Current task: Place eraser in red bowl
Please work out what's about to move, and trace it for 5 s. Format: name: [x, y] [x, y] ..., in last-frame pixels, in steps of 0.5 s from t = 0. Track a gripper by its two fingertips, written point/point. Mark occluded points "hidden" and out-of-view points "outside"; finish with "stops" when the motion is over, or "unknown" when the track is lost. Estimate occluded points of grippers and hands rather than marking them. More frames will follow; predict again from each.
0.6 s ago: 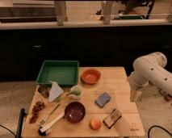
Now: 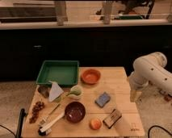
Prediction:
robot's right gripper: [132, 101]/[127, 81] [132, 101]/[127, 81] [132, 101]/[127, 81] [133, 104]/[125, 84] [133, 108]/[122, 88] [133, 111]/[120, 92] [131, 115]/[117, 96] [129, 118]/[114, 100] [125, 121]/[110, 103] [123, 123]/[107, 106] [122, 125]/[107, 108]

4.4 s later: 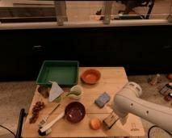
rectangular whiteboard eraser: [112, 118] [112, 118] [112, 117] [112, 117] [112, 116] [111, 116] [111, 115] [111, 115] [111, 114] stops
robot's right gripper: [123, 123]/[108, 106] [122, 125]/[107, 108] [123, 126]/[107, 110] [123, 127]/[108, 111] [123, 128]/[109, 112] [123, 128]/[109, 112] [122, 128]/[109, 113] [119, 126]/[110, 116] [116, 120]/[115, 118] [114, 115]/[113, 114] [112, 111]/[111, 110]

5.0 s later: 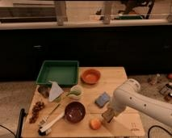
rectangular whiteboard eraser: [110, 113] [109, 109] [107, 105] [105, 101] [103, 97] [101, 94] [99, 90] [97, 86] [95, 82] [94, 78] [92, 74]
robot's right gripper: [112, 111]/[111, 110] [109, 106]/[108, 105] [106, 101]/[105, 100] [104, 96]/[103, 95] [102, 90]/[101, 89] [100, 85]/[99, 84] [97, 80]/[96, 79] [96, 77]/[94, 76] [95, 75]/[94, 74] [94, 74]/[93, 73] [93, 73]/[92, 72]

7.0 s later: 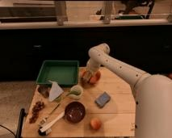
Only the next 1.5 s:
rectangular whiteboard eraser: [88, 76] [88, 74] [90, 72] [93, 70]
robot's right gripper: [90, 74]/[88, 73] [94, 75]/[85, 68] [97, 75]/[85, 65] [99, 74]/[88, 64]

